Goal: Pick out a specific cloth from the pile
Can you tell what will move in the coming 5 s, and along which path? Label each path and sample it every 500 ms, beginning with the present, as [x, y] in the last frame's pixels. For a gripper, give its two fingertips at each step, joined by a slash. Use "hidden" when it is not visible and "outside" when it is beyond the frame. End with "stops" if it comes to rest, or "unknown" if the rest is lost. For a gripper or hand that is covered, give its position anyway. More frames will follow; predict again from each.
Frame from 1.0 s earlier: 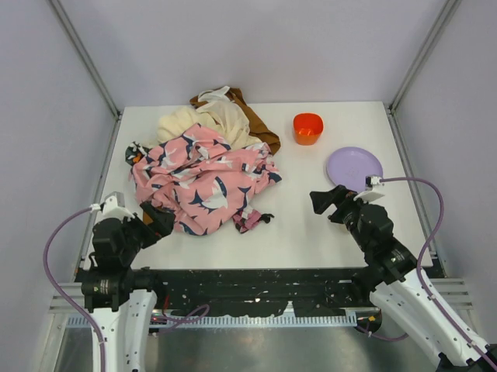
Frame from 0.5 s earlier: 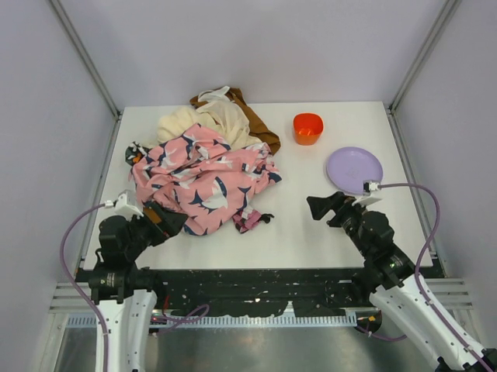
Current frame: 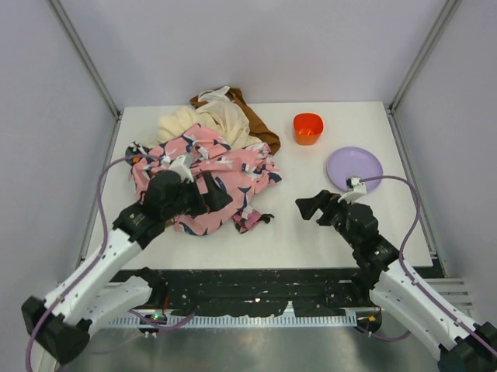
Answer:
brown cloth with striped trim: [227, 139] [227, 139] [224, 141] [222, 141] [216, 138] [243, 143] [268, 172] [281, 172] [318, 183] [293, 204] [274, 220]
pink cloth with navy shark print: [203, 179] [203, 180] [190, 186] [189, 186] [178, 184] [172, 188] [162, 187] [161, 189] [165, 197] stops
cream cloth: [208, 126] [208, 126] [198, 129] [197, 129] [190, 127] [175, 126] [185, 134] stops
magenta camouflage cloth: [242, 208] [242, 208] [231, 210] [230, 210] [218, 212] [220, 168] [208, 161] [212, 161] [225, 171] stops
black, white and orange patterned cloth: [137, 154] [137, 154] [131, 155] [130, 155] [124, 151] [137, 147] stops
left gripper: [232, 200]/[207, 172] [258, 161]/[231, 161] [235, 170]/[207, 171] [235, 170]/[206, 171] [224, 168]/[194, 170] [194, 165]/[174, 170] [199, 158]/[171, 170] [200, 157]/[171, 172] [199, 160]/[170, 173] [195, 179]/[178, 162] [207, 201]/[193, 172]
right gripper: [296, 202]/[317, 222] [304, 183]/[318, 202] [267, 134]/[280, 143] [253, 139]/[263, 145] [246, 117]/[250, 121] [234, 103]/[237, 106] [282, 108]/[284, 111] [312, 97]/[314, 100] [330, 87]/[332, 90] [284, 122]/[287, 125] [266, 191]/[269, 195]

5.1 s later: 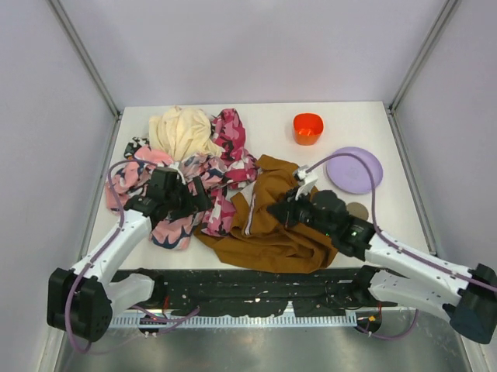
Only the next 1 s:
left gripper: [211, 206]/[197, 177] [216, 209]/[203, 179] [201, 208]/[184, 179]
right gripper: [267, 208]/[270, 212] [269, 226]/[278, 237] [293, 211]/[312, 232]

